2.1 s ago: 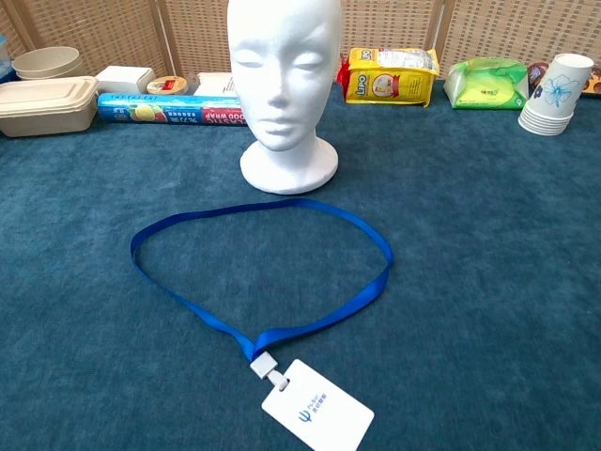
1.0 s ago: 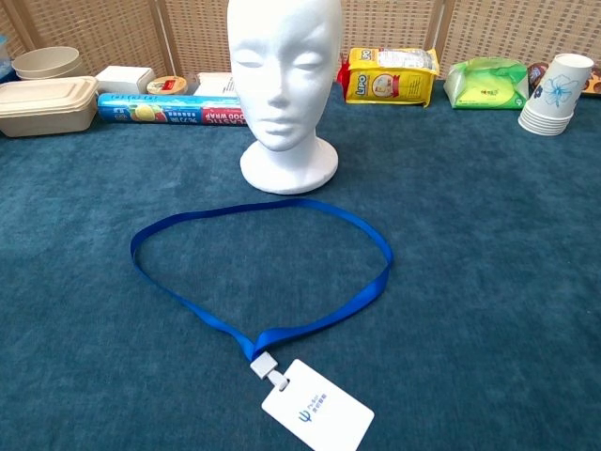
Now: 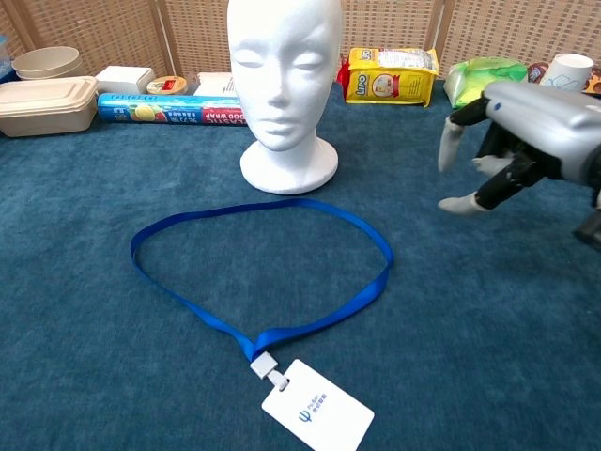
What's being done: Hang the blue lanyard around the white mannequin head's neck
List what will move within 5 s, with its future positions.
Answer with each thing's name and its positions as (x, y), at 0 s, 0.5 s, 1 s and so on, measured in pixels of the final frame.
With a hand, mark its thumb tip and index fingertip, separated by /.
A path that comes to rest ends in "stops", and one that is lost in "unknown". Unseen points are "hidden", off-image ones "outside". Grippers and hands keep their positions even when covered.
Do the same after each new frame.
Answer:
right robot hand: (441, 204)/(444, 168) (400, 227)/(404, 195) (378, 234)/(383, 205) (372, 238)/(378, 210) (374, 238)/(381, 211) (380, 232)/(386, 210) (387, 226)/(392, 211) (390, 225)/(393, 214) (388, 227)/(388, 215) stops

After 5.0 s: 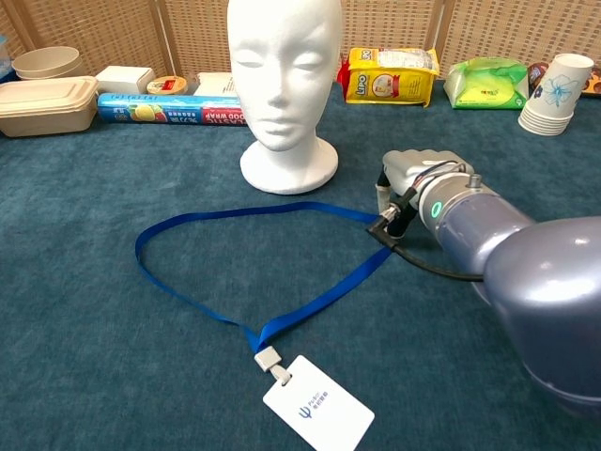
left robot hand: outside outside (89, 206)/(88, 179) (113, 214)/(111, 194) (152, 226)/(148, 219) (163, 231)/(161, 223) (168, 225)/(166, 216) (169, 225)/(167, 217) (167, 224)/(165, 216) (169, 227)/(168, 219) (167, 230)/(167, 222)
right robot hand: (384, 226)/(384, 215) (378, 224)/(379, 214) (382, 225)/(384, 216) (389, 228)/(390, 220) (396, 231)/(397, 223) stops

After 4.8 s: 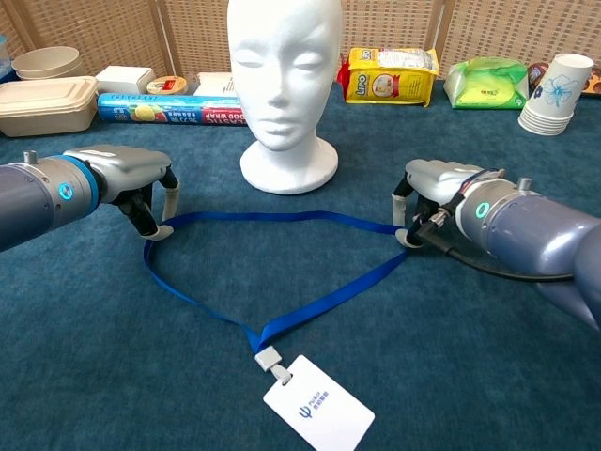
blue lanyard with badge: (285, 318) (285, 319) (286, 319) (285, 316) (282, 288) (282, 193) (278, 118) (264, 91) (262, 82) (270, 80) (277, 83)
left robot hand: (170, 230)/(168, 222) (162, 230)/(164, 223) (162, 230)/(162, 223) (160, 221)/(159, 213) (151, 171)/(152, 162) (140, 63)/(137, 52) outside outside outside outside outside
right robot hand: (398, 234)/(399, 225) (399, 234)/(400, 225) (399, 233)/(399, 225) (394, 223)/(394, 214) (384, 172)/(383, 161) (395, 51)/(396, 37) outside outside outside outside outside

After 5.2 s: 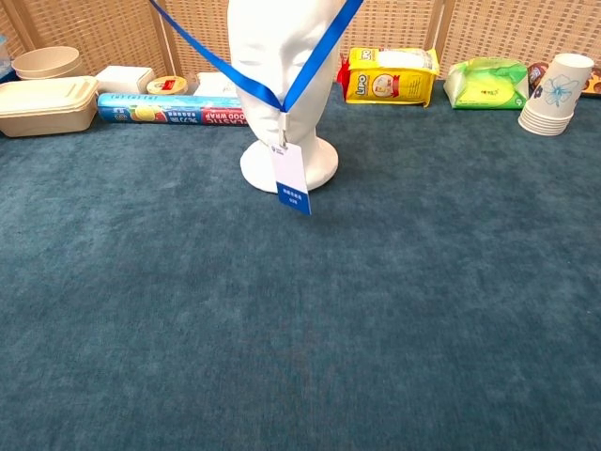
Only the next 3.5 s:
blue lanyard with badge: (277, 84) (279, 88) (286, 115) (294, 162) (296, 175) stops
left robot hand: outside outside outside (177, 14)/(161, 0) (136, 26)/(123, 0) (82, 50)/(75, 0) outside outside

